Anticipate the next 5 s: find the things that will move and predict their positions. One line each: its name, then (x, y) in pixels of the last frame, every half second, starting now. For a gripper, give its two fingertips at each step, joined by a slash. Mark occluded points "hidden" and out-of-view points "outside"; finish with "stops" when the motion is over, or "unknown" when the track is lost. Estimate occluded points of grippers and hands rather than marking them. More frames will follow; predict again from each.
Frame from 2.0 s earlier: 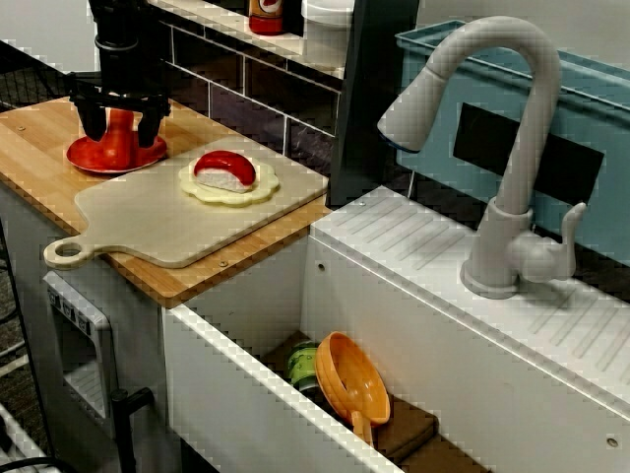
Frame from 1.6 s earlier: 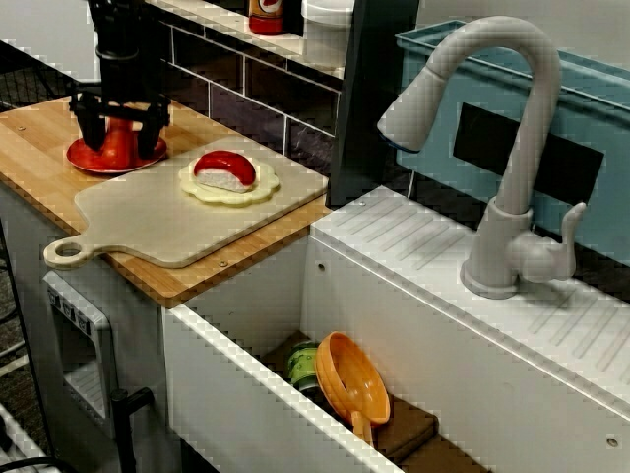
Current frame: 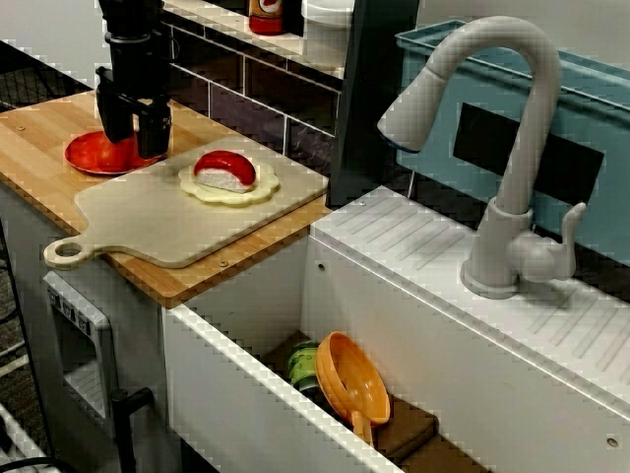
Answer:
black robot gripper: (119, 141)/(152, 158) (127, 120)/(157, 136) (134, 118)/(154, 135) (142, 120)/(152, 142) (196, 115)/(194, 144) (207, 120)/(200, 148) (211, 123)/(201, 150) (220, 128)/(211, 155) (222, 137)/(214, 165) (224, 158)/(222, 188) (220, 165)/(220, 189)

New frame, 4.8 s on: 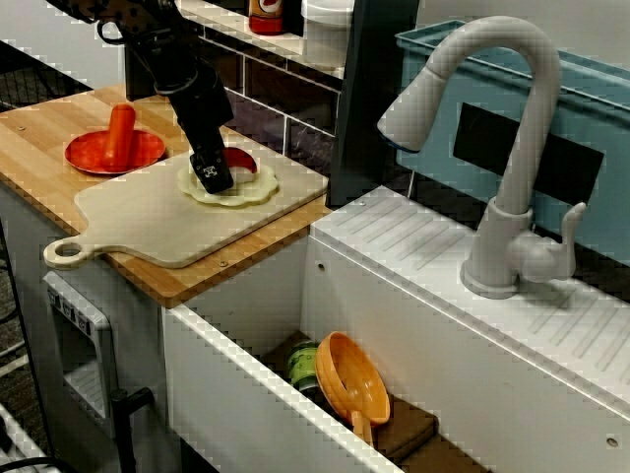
red and white toy sushi: (225, 167) (227, 164) (233, 138) (211, 131) (186, 131) (160, 140) (143, 147) (124, 162) (127, 184) (129, 194) (131, 197)
black robot gripper: (220, 165)/(219, 191) (220, 165)/(220, 186) (228, 139)/(230, 156) (205, 132)/(208, 148) (178, 132)/(183, 148) (149, 142)/(157, 158) (131, 149)/(140, 165) (112, 165)/(121, 181) (113, 187)/(127, 204) (113, 187)/(133, 205) (111, 173)/(140, 190)

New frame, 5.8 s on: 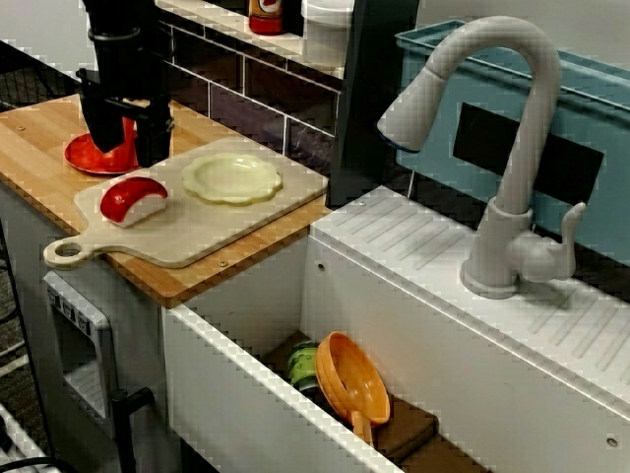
orange-red toy sausage: (119, 137) (119, 137) (119, 137) (119, 137) (119, 137) (119, 137) (119, 137) (118, 133) (117, 127) (119, 122) (122, 130)
black robot gripper: (108, 150)/(152, 166) (113, 117)/(158, 129) (105, 118)/(154, 129) (93, 117)/(143, 127) (85, 119)/(135, 128) (85, 129)/(135, 137) (91, 141)/(141, 149) (98, 140)/(142, 148) (101, 129)/(136, 139) (106, 123)/(140, 134) (109, 131)/(142, 142)

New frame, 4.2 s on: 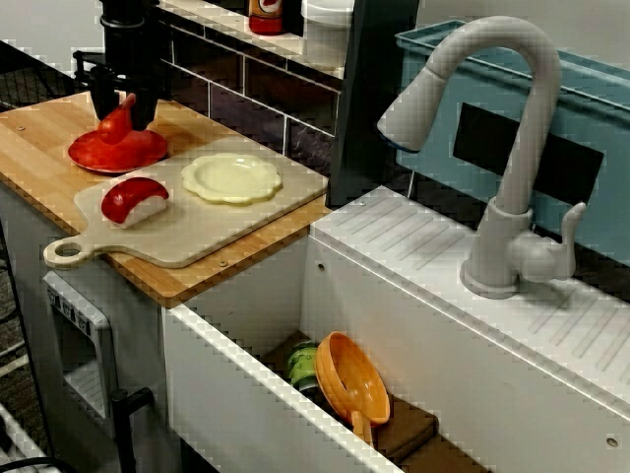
orange-red toy sausage: (120, 118) (118, 125) (125, 133) (142, 136) (149, 133) (152, 145) (168, 156) (184, 167) (192, 169) (203, 173) (216, 176)
black robot gripper: (106, 120)/(140, 130) (106, 125)/(140, 136) (111, 135)/(145, 147) (128, 137)/(161, 150) (136, 133)/(169, 146) (139, 143)/(172, 157) (155, 155)/(188, 169) (171, 167)/(205, 180) (180, 170)/(213, 183) (189, 174)/(223, 186) (193, 178)/(236, 191)

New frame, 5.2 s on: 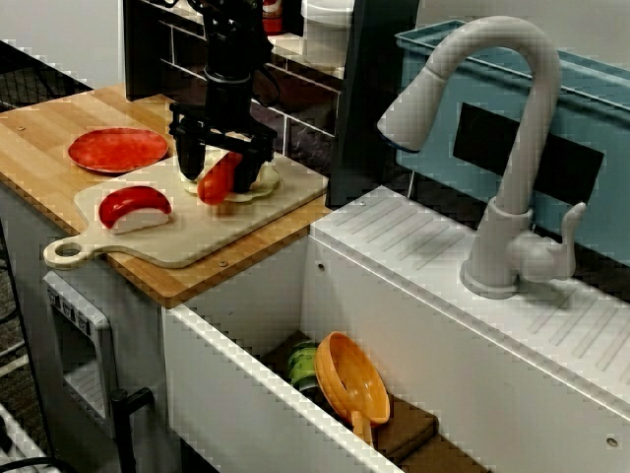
black robot gripper: (191, 179)/(241, 192) (183, 169)/(233, 182) (167, 149)/(218, 159) (150, 132)/(200, 139) (136, 123)/(185, 130) (122, 116)/(171, 123) (112, 113)/(158, 121) (103, 108)/(147, 119) (101, 98)/(142, 112) (94, 102)/(131, 116) (99, 119)/(134, 133)

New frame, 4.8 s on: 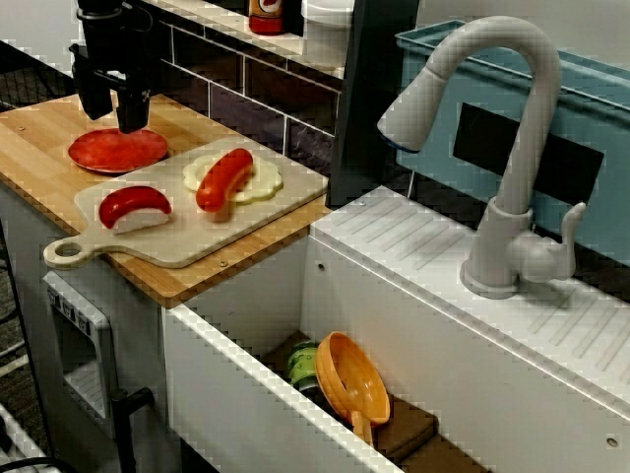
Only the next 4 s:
black robot gripper: (96, 118)/(132, 132) (103, 120)/(138, 136) (109, 121)/(144, 139) (108, 129)/(142, 149) (101, 156)/(137, 180) (106, 164)/(140, 190) (108, 172)/(141, 199) (114, 190)/(146, 216) (116, 195)/(144, 220)

